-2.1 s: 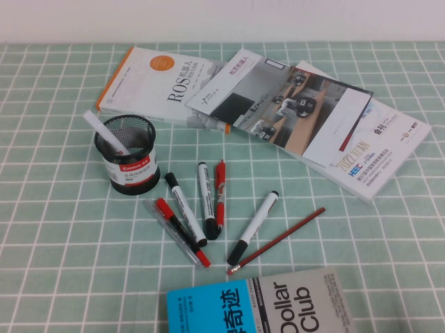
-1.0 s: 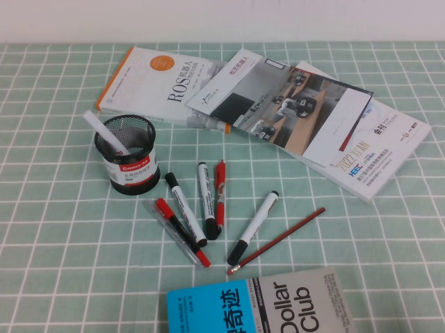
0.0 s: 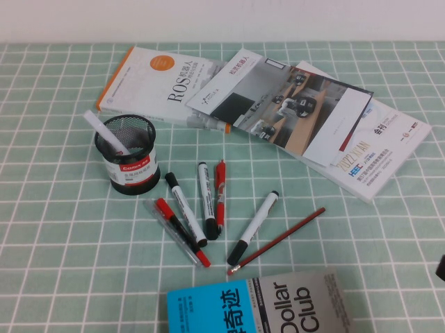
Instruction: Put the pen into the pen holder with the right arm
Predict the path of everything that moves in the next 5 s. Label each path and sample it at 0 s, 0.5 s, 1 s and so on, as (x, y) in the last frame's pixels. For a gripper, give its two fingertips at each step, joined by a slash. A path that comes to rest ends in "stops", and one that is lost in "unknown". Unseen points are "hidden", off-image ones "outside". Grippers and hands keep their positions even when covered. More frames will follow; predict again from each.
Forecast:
white marker with black cap: (253, 228) (253, 228) (253, 228) (253, 228) (253, 228) (253, 228) (261, 232) (235, 188) (184, 109) (135, 91) (107, 113)
red pencil: (277, 241) (277, 241) (277, 241) (277, 241) (277, 241) (277, 241) (306, 259) (325, 271) stops
robot's right gripper: outside (408, 210)/(408, 210) (280, 216)/(280, 216) (240, 225)/(249, 226) (241, 224)/(262, 229) (247, 227)/(267, 230) (255, 230)/(264, 231) (256, 178)/(266, 177) (185, 89)/(195, 87) (119, 100)/(128, 95) (102, 117)/(109, 112)

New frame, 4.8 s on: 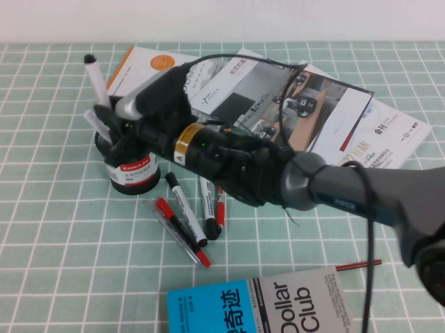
white marker with black cap: (106, 105) (109, 124) (116, 141) (120, 140) stops
translucent white pen: (115, 143) (118, 142) (128, 138) (132, 137) stops
robot's right gripper: (102, 110)/(110, 105) (105, 123)/(112, 118) (105, 136)/(128, 120) (141, 85)/(143, 84) (215, 148)/(215, 148) (313, 210)/(313, 210) outside outside outside outside outside

